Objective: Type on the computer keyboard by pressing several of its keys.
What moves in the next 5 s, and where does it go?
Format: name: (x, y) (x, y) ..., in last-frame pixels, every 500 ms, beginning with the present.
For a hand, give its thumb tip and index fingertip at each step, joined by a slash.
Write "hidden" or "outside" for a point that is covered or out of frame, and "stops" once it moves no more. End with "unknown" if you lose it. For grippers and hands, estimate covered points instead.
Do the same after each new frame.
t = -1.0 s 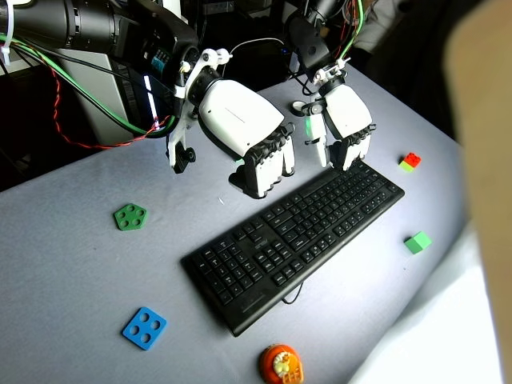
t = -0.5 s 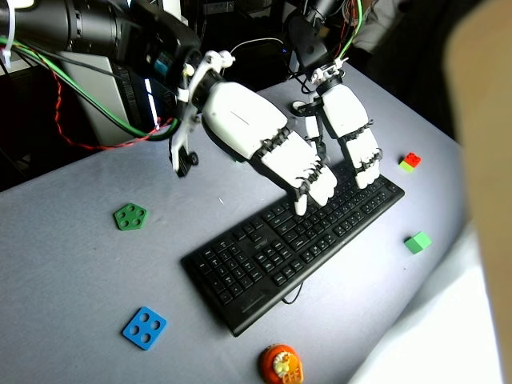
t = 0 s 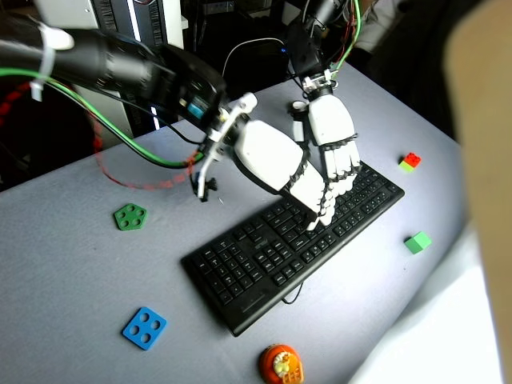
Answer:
left robot hand: (288, 190)/(330, 213) (299, 196)/(330, 218) (309, 198)/(335, 224) (312, 199)/(338, 226) (311, 199)/(338, 228) (309, 197)/(341, 224) (296, 182)/(336, 214) (294, 166)/(339, 198) (295, 163)/(340, 195) (293, 159)/(332, 187) (289, 154)/(320, 170)
right robot hand: (309, 171)/(333, 197) (312, 171)/(338, 198) (313, 171)/(335, 192) (317, 171)/(338, 192) (323, 171)/(342, 194) (334, 173)/(362, 196) (321, 173)/(350, 207) (314, 176)/(339, 214) (314, 176)/(339, 213) (318, 173)/(344, 202) (324, 168)/(350, 180)

